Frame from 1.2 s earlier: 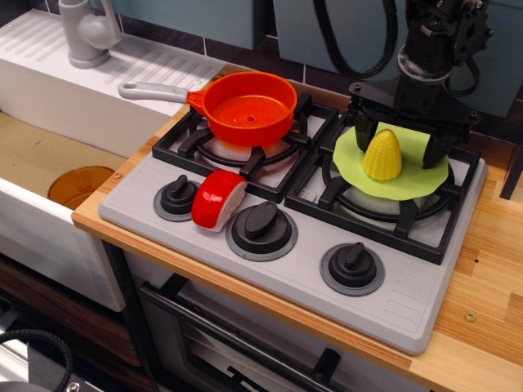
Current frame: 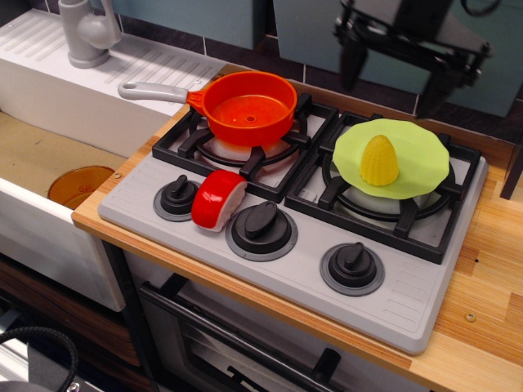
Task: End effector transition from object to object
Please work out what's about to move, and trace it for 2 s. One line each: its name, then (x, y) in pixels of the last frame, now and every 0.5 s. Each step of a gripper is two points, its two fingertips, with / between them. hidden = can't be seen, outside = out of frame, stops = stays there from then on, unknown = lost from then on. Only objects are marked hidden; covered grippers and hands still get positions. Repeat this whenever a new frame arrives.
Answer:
black robot gripper: (346, 90)/(422, 117) (265, 93)/(334, 117) (233, 119)/(297, 142) (213, 151)/(273, 174) (201, 170)/(259, 193)

